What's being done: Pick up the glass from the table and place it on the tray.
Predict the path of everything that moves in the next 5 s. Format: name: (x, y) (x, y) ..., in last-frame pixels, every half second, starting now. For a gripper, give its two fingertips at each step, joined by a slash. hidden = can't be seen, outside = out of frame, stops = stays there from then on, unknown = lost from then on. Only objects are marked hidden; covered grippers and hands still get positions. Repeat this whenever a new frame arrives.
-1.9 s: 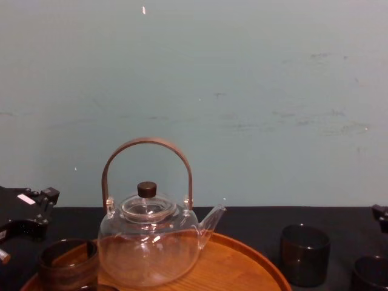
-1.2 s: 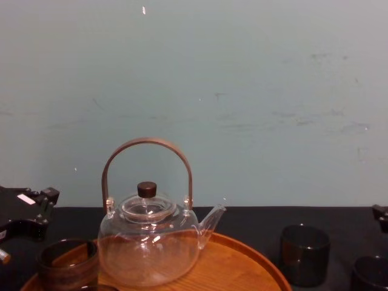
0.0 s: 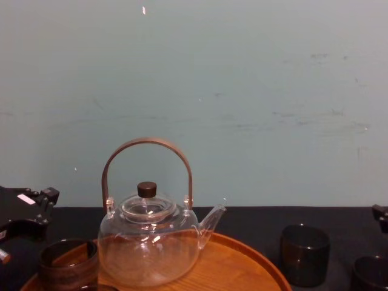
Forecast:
right gripper: (375, 212)/(383, 210) (375, 212)/(383, 210) (375, 212)/(383, 210) (375, 227)/(384, 219) (376, 242)/(386, 228) (376, 258)/(387, 236) (382, 278)/(387, 255) outside outside (353, 290)/(387, 275) (342, 290)/(382, 273)

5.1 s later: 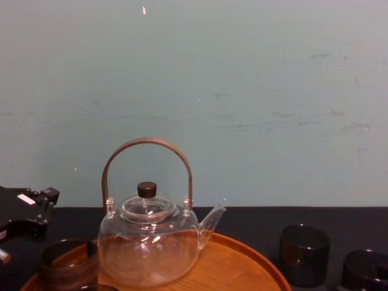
dark tinted glass: (368, 280) (367, 280) (360, 265) (297, 277) (245, 284) (211, 290) (200, 290) stops
right gripper: (339, 290)/(380, 272) (339, 290)/(379, 272) (332, 278)/(370, 256) (269, 289)/(307, 267) (219, 290)/(253, 274) (186, 290)/(220, 284) (177, 290)/(210, 290) (174, 290)/(209, 290) (174, 290)/(212, 290) (177, 290)/(215, 285) (183, 290)/(218, 273)

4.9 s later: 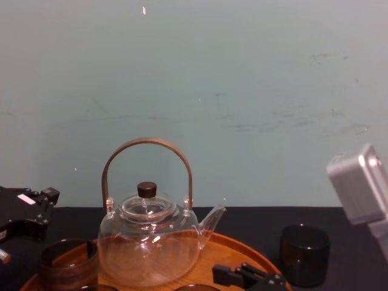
right gripper: (181, 290)/(216, 274) (192, 290)/(226, 267) (229, 284)/(264, 257) (266, 277)/(303, 247) (293, 268)/(332, 240) (306, 258)/(346, 236) (316, 250)/(356, 234) (308, 251)/(346, 236) (294, 253)/(330, 238) (285, 254)/(319, 238) (285, 254)/(317, 238)

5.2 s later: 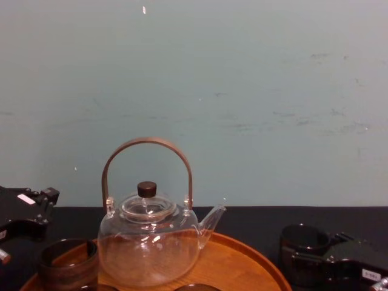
dark tinted glass: (304, 255) (305, 255) (306, 254) (303, 251) (288, 243) (260, 255) (244, 270) (240, 275) (237, 278) (237, 278) (236, 281)
right gripper: (285, 253)/(316, 238) (285, 253)/(316, 238) (286, 253)/(317, 238) (284, 249)/(315, 235) (269, 241)/(302, 223) (241, 258)/(273, 233) (225, 276)/(256, 248) (220, 281)/(251, 252) (218, 284)/(249, 254) stops

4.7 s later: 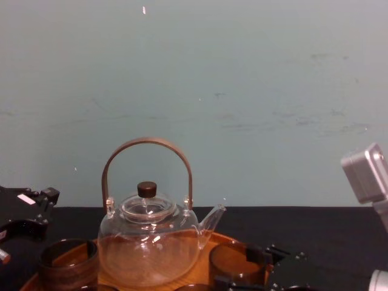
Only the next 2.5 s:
right gripper: (216, 285)/(249, 253) (216, 284)/(250, 252) (229, 258)/(261, 226) (289, 229)/(325, 202) (359, 227)/(387, 204) (356, 228)/(387, 205)

